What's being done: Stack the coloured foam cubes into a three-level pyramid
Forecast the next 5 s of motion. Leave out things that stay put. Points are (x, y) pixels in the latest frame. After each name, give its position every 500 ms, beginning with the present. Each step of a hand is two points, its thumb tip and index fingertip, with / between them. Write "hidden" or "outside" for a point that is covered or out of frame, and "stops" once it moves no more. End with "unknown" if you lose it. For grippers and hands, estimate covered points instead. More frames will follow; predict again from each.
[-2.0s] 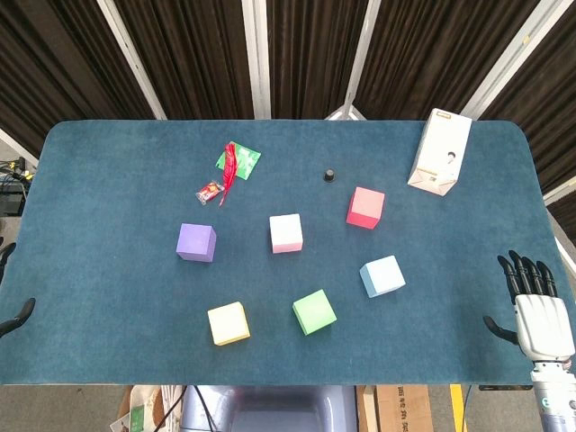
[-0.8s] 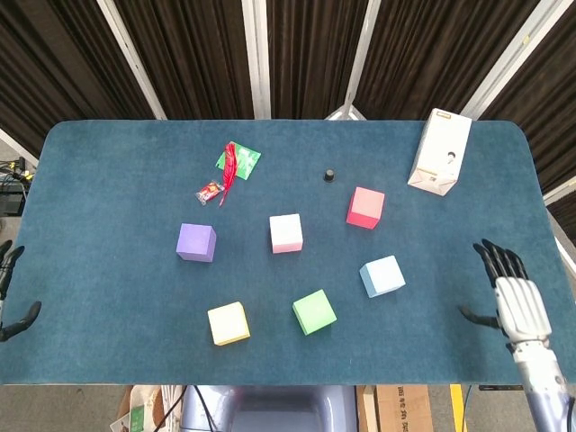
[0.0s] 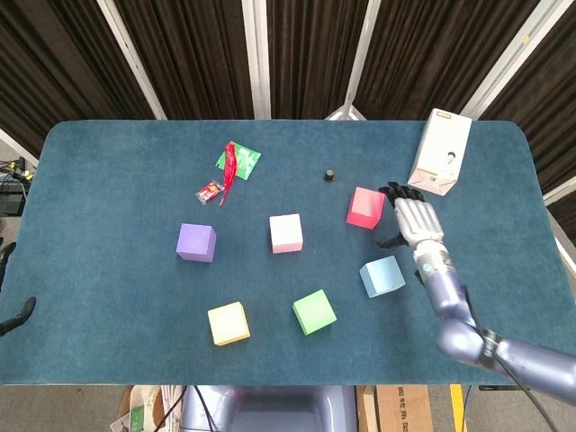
red foam cube: (365, 208) (365, 208) (365, 208) (365, 208) (365, 208) (363, 208) (355, 221) (343, 242) (332, 239) (320, 233) (311, 232)
left hand: (33, 299)/(14, 243) (23, 293)/(2, 239) (18, 291)/(0, 237) (20, 291)/(0, 237) (20, 291)/(0, 237) (17, 291)/(0, 237) stops
right hand: (379, 244)/(380, 190) (360, 234)/(359, 185) (353, 223)/(356, 176) (363, 222)/(365, 180) (364, 222)/(366, 186) (361, 221)/(365, 188) (356, 235)/(356, 200) (347, 257)/(342, 221) (335, 254)/(330, 219) (323, 247)/(317, 213) (314, 246)/(308, 212)

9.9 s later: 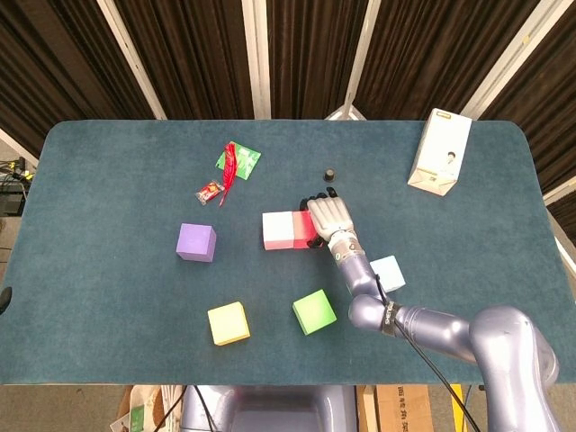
left hand: (9, 288)/(0, 234) (9, 288)/(0, 234) (12, 287)/(1, 233) (27, 288)/(4, 234) (58, 281)/(38, 223) (108, 267)/(104, 208) (153, 258)/(160, 204) (177, 259)/(188, 210) (191, 261)/(202, 216) (198, 260)/(209, 222) (201, 259)/(212, 224)
right hand: (309, 243)/(301, 210) (311, 243)/(301, 201) (336, 252)/(325, 200) (414, 265)/(419, 205) (451, 301)/(458, 240) (458, 323)/(464, 262) (460, 323)/(467, 262) (461, 322)/(467, 262) (463, 322)/(470, 261) stops

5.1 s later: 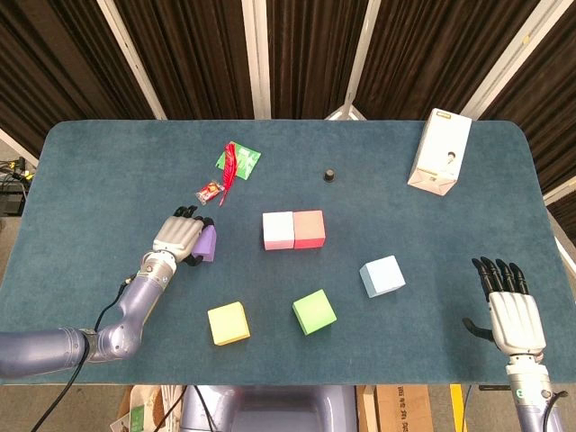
purple foam cube: (197, 242) (190, 234) (221, 226) (235, 227) (241, 229) (245, 230) (247, 231) stops
left hand: (202, 258)/(212, 224) (194, 250)/(203, 216) (226, 241)/(231, 206) (239, 241)/(244, 207) (246, 243)/(251, 209) (250, 244)/(255, 210) (252, 244)/(258, 211) (255, 244)/(260, 211) stops

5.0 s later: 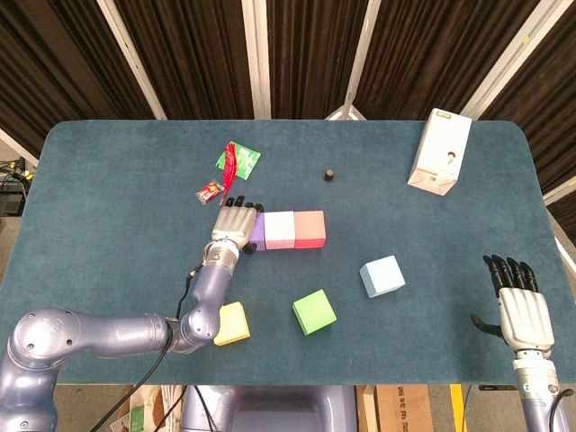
left hand: (256, 246)/(263, 211) (256, 245)/(263, 206) (252, 249)/(261, 205) (226, 245)/(234, 192) (130, 251)/(122, 188) (50, 292)/(21, 235) (40, 292)/(6, 239) (43, 290)/(9, 239) (45, 290)/(11, 239) (43, 290)/(9, 238) (37, 288)/(4, 237)
right hand: (472, 316)/(484, 257) (472, 316)/(485, 257) (473, 317)/(486, 257) (469, 317)/(480, 257) (442, 315)/(445, 254) (403, 302)/(388, 243) (390, 295)/(371, 243) (388, 295)/(371, 251) (387, 293)/(372, 254) (384, 291)/(372, 258) (379, 285)/(368, 251)

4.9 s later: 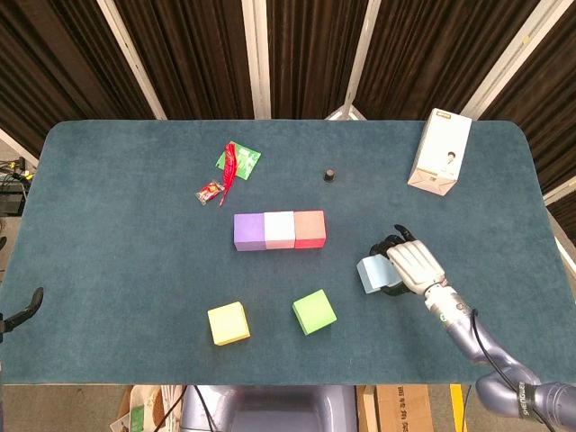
light blue foam cube: (379, 272) (366, 254) (325, 227) (304, 211) (296, 211) (291, 213) (291, 215) stops
left hand: (40, 289)/(5, 238) (23, 283)/(0, 234) (17, 283)/(0, 233) (14, 283)/(0, 232) (12, 282)/(0, 232) stops
right hand: (382, 288)/(371, 255) (370, 272)/(356, 234) (327, 241)/(318, 204) (300, 222)/(299, 188) (292, 224)/(291, 189) (287, 225)/(285, 191) (287, 228)/(286, 195) stops

